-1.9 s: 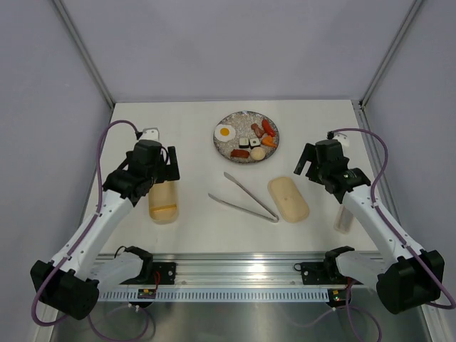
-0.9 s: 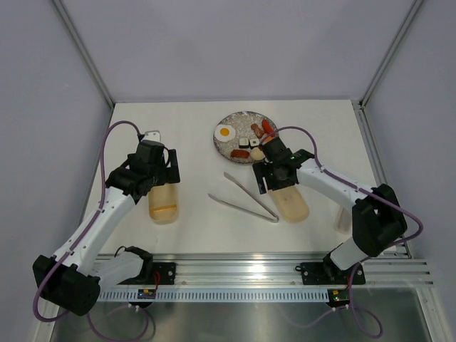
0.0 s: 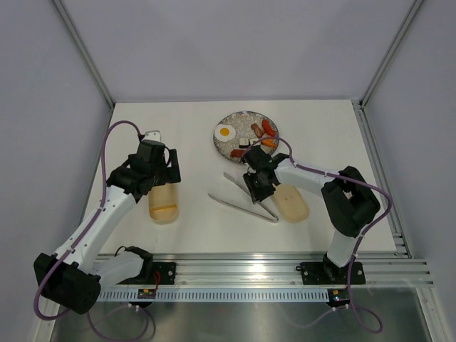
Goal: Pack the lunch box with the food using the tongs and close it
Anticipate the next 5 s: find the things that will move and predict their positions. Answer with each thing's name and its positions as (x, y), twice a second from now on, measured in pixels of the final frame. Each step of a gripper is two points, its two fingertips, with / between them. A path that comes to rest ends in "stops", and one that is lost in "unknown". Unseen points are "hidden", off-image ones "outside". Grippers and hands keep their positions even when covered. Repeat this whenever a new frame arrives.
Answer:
metal tongs: (245, 200) (241, 203) (241, 203) (241, 203) (241, 202) (245, 202) (251, 184) (270, 172) (276, 170) (278, 170) (278, 173)
beige lunch box with divider: (163, 199) (163, 199) (163, 199) (163, 199) (163, 199) (163, 199) (163, 199) (163, 199) (175, 192) (187, 184) (190, 181)
robot's left gripper: (148, 177)/(175, 174) (148, 177)/(175, 174) (148, 178)/(175, 174) (148, 178)/(175, 174) (148, 178)/(175, 174) (149, 177)/(175, 173) (135, 177)/(158, 165) (145, 200)/(164, 185) (165, 203)/(183, 188) (186, 192)/(205, 180) (175, 173)/(196, 162)
robot's right gripper: (254, 202)/(259, 200) (245, 204)/(262, 200) (238, 214)/(257, 202) (243, 219)/(260, 205) (239, 215)/(254, 203) (245, 209)/(249, 206) (250, 193)/(255, 190) (274, 177)/(279, 176) (275, 178)/(281, 176) stops

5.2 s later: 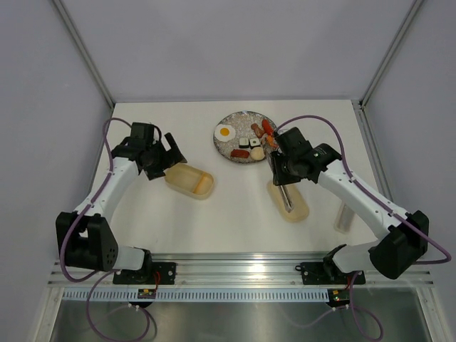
metal tongs: (277, 175) (273, 175) (269, 164) (264, 159) (259, 155) (256, 154) (256, 149) (255, 146) (254, 147) (253, 150) (254, 153)
robot's left gripper: (165, 173)/(186, 161) (158, 178)/(177, 163) (163, 178)/(181, 164) (170, 180)/(187, 167) (166, 178)/(185, 165) (160, 178)/(180, 165) stops
robot's right gripper: (275, 182)/(282, 181) (269, 178)/(277, 177) (267, 168)/(275, 167) (259, 165)/(269, 162) (256, 161)/(265, 156) (256, 162)/(264, 156) (255, 156)/(263, 152) (254, 151)/(259, 148) (252, 155)/(257, 153) (252, 155)/(256, 153) (254, 160)/(259, 158)

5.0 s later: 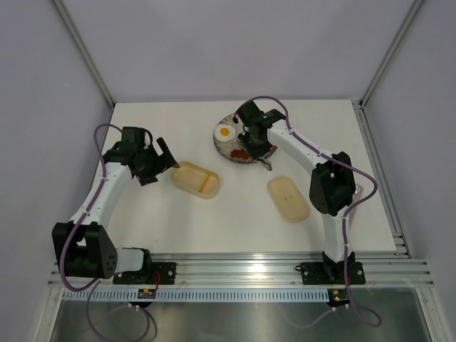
metal tongs: (254, 153) (259, 148) (259, 153) (255, 156) (252, 156) (252, 156) (251, 154) (250, 152) (250, 149) (257, 142) (263, 147)
reddish-brown meat slice: (239, 154) (239, 154) (239, 154) (240, 154) (240, 153) (240, 152) (239, 149) (239, 148) (239, 143) (245, 130) (252, 134)
robot's left gripper: (157, 179)/(178, 166) (157, 179)/(178, 165) (157, 179)/(178, 165) (157, 179)/(178, 166) (157, 179)/(178, 166) (157, 179)/(178, 166) (157, 179)/(178, 166) (159, 179)/(180, 166) (161, 173)/(180, 160) (168, 174)/(186, 161) (177, 183)/(196, 171)
robot's right gripper: (254, 160)/(259, 158) (255, 155)/(263, 150) (257, 160)/(266, 154) (255, 164)/(264, 156) (253, 163)/(263, 154) (253, 163)/(262, 154) (253, 160)/(259, 154) (254, 159)/(258, 155) (252, 154)/(257, 151) (259, 147)/(265, 145) (265, 150)/(271, 148)

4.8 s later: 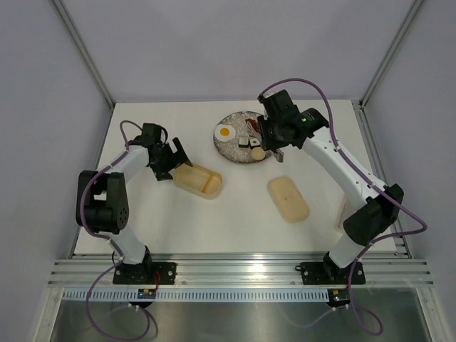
metal tongs: (264, 140) (261, 158) (256, 168) (257, 166) (258, 169) (248, 175) (242, 179) (242, 182) (242, 183) (247, 172) (261, 153)
beige lunch box with divider: (197, 180) (202, 180) (204, 180) (209, 178) (211, 175) stops
reddish-brown meat slice: (253, 125) (250, 147) (244, 155) (246, 150) (248, 153) (238, 161) (231, 167) (232, 171) (232, 173) stops
robot's left gripper: (173, 177)/(191, 165) (184, 188)/(202, 177) (192, 188)/(210, 177) (205, 189)/(224, 178) (219, 187)/(238, 178) (196, 161)/(214, 150) (187, 167)/(205, 155) stops
robot's right gripper: (264, 146)/(271, 144) (260, 165)/(267, 165) (253, 171)/(259, 172) (255, 171)/(261, 172) (257, 170)/(263, 172) (245, 181)/(251, 182) (239, 183)/(244, 184) (238, 186)/(246, 188) (237, 186)/(247, 189) (242, 179)/(248, 181) (257, 158)/(261, 158)

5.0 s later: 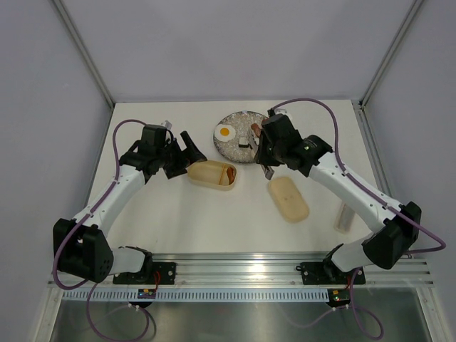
metal tongs: (261, 153) (271, 148) (266, 157) (265, 161) (266, 155) (258, 152) (227, 163) (218, 172) (213, 175) (213, 168) (241, 154)
round cream bun: (258, 153) (258, 153) (257, 153) (257, 153) (255, 147) (243, 143) (207, 157) (201, 168) (199, 172) stops
robot's left gripper: (187, 170)/(205, 158) (182, 170)/(201, 157) (182, 170)/(201, 158) (182, 171)/(201, 159) (182, 171)/(201, 159) (181, 172)/(199, 160) (168, 166)/(186, 150) stops
robot's right gripper: (257, 157)/(261, 158) (268, 154)/(275, 154) (264, 160)/(275, 160) (264, 163)/(270, 163) (266, 159)/(271, 159) (258, 152)/(262, 152) (223, 171)/(228, 170) (214, 179)/(219, 178) (211, 180)/(218, 178) (207, 177)/(218, 173) (230, 155)/(241, 153)

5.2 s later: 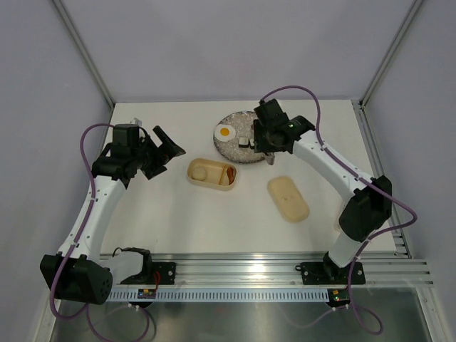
metal tongs: (262, 148) (276, 143) (274, 146) (270, 148) (269, 150) (269, 146) (268, 142) (261, 143) (237, 158) (224, 170) (222, 175)
orange food piece: hidden (269, 142) (269, 142) hidden hidden (266, 140) (263, 134) (255, 134) (230, 148) (216, 162) (214, 170)
robot's right gripper: (258, 149)/(269, 148) (273, 148)/(285, 147) (271, 149)/(282, 148) (267, 151)/(279, 150) (266, 151)/(276, 150) (267, 149)/(276, 148) (266, 146)/(275, 146) (260, 147)/(268, 147) (232, 164)/(240, 161) (223, 177)/(231, 173) (219, 178)/(229, 174)

